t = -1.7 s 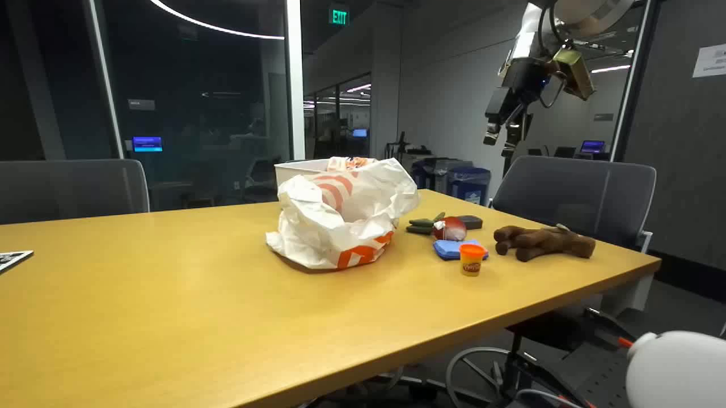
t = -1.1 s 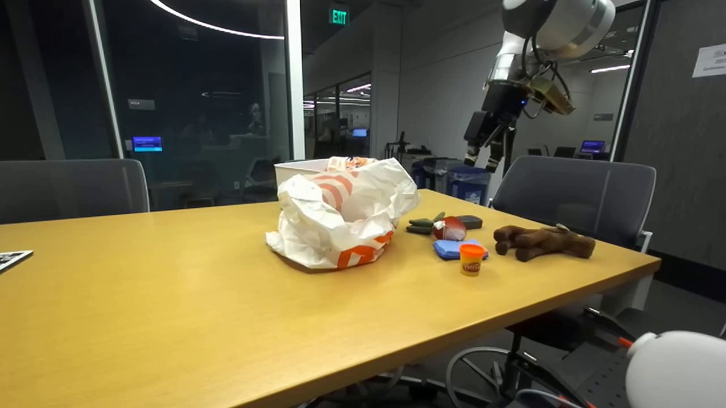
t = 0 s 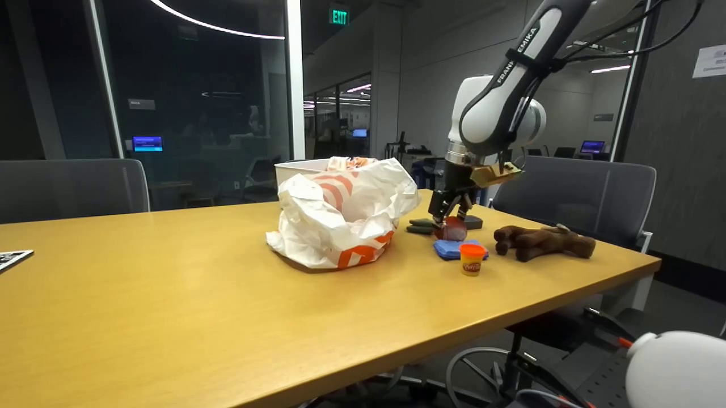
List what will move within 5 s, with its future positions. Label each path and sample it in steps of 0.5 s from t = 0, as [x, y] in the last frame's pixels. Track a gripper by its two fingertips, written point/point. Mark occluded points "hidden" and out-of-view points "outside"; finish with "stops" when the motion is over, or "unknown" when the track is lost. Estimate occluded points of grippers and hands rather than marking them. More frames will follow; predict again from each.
red plush radish with green leaves: [442, 229] [446, 214] [451, 200] [455, 178] [450, 145] [413, 148] [375, 162] [356, 171] [342, 185] [337, 200] [334, 205]
gripper: [459, 221]/[438, 229] [454, 227]/[444, 233] [455, 225]/[452, 227] [469, 171]/[465, 172] [464, 136]/[461, 138] [428, 138]/[427, 140] [369, 157]/[369, 160] [343, 165]/[343, 168] [350, 183]/[351, 185] [339, 199]/[341, 201] [337, 200]/[342, 208]

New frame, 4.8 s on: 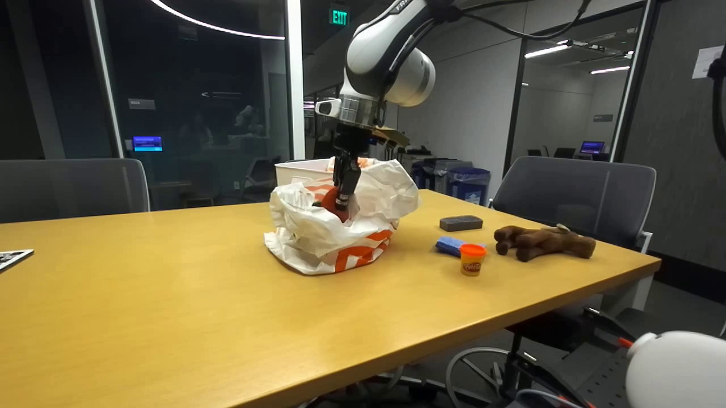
blue packet: [458, 247] [458, 247] [458, 247] [458, 247] [458, 247] [458, 247] [460, 238] [464, 223] [443, 210] [403, 199] [362, 188]
gripper: [337, 205]/[340, 210] [343, 180]/[349, 190] [400, 161]/[400, 168] [454, 195]/[446, 199] [458, 226]/[439, 230] [462, 241]/[441, 246] [459, 248]/[446, 254] [459, 236]/[449, 241] [460, 180]/[451, 184] [419, 144]/[413, 147] [360, 170]/[358, 175]

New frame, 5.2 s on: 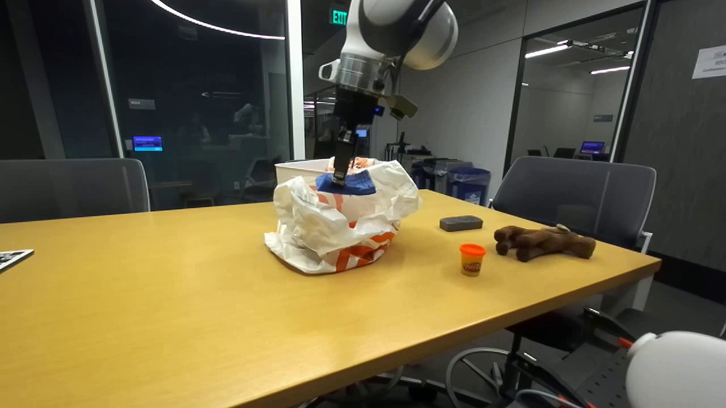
gripper: [340, 183]/[339, 188] [321, 170]/[323, 174] [327, 172]/[331, 177] [325, 160]/[335, 166] [388, 160]/[392, 164] [446, 164]/[447, 165] [457, 189]/[461, 191] [456, 192]/[461, 197] [465, 196]/[476, 208] [452, 206]/[464, 220] [452, 219]/[462, 229]

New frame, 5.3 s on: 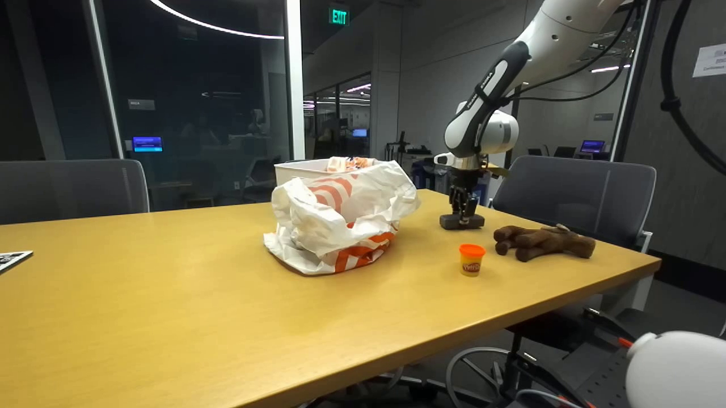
dark grey eraser block: [462, 222] [465, 182] [448, 149] [413, 159] [369, 188] [345, 209] [347, 216] [353, 217] [360, 216] stops
white and red plastic bag: [341, 219] [341, 219] [341, 219] [341, 219] [341, 219] [341, 219] [343, 219] [351, 218] [362, 217] stops
gripper: [456, 220]/[463, 226] [460, 183]/[466, 190] [453, 139]/[462, 145] [401, 154]/[414, 161] [362, 193]/[376, 200] [327, 180]/[347, 192] [374, 173]/[393, 184] [439, 158]/[458, 158] [482, 145]/[499, 139] [488, 189]/[491, 193] [517, 220]/[515, 227]

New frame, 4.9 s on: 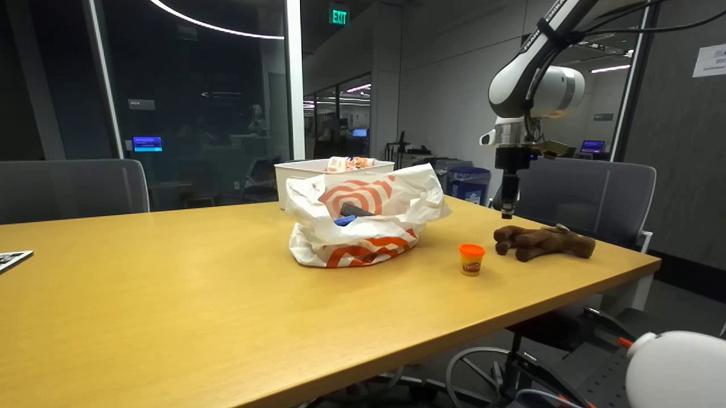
brown plush animal: [543, 241] [543, 238] [543, 234] [542, 207] [525, 137] [456, 98] [400, 134] [382, 178] [369, 185] [373, 184] [372, 199]
gripper: [509, 212]/[508, 219] [523, 238]/[519, 248] [521, 251]/[519, 256] [521, 215]/[520, 216] [509, 136]/[508, 138] [436, 91]/[435, 93] [372, 125]/[372, 128] [360, 181]/[360, 183] [348, 187]/[348, 189] [353, 186]/[354, 187] [357, 204]/[358, 205]

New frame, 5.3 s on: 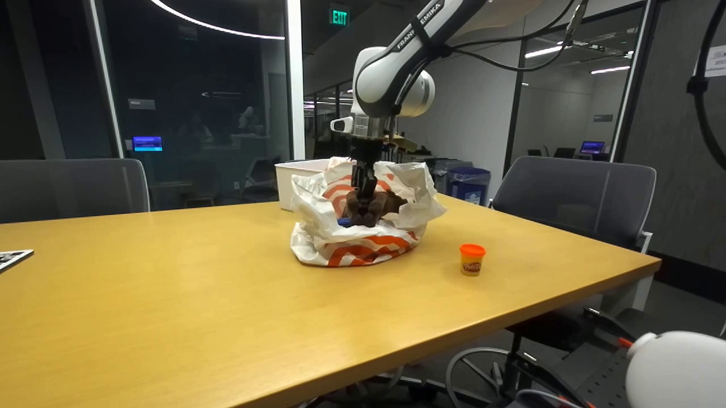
Play-Doh tub with orange lid: [472, 260] [472, 260] [472, 260] [472, 260] [472, 260] [472, 260] [472, 260] [472, 260] [472, 260] [473, 251] [476, 237]
gripper: [360, 208]/[362, 211] [361, 181]/[368, 191] [412, 154]/[420, 155] [433, 144]/[439, 146] [449, 175]/[449, 178] [470, 204]/[472, 208] [476, 225]/[479, 233] [475, 240]/[479, 248] [472, 254]/[476, 263] [472, 264]/[474, 269] [474, 245]/[478, 251]

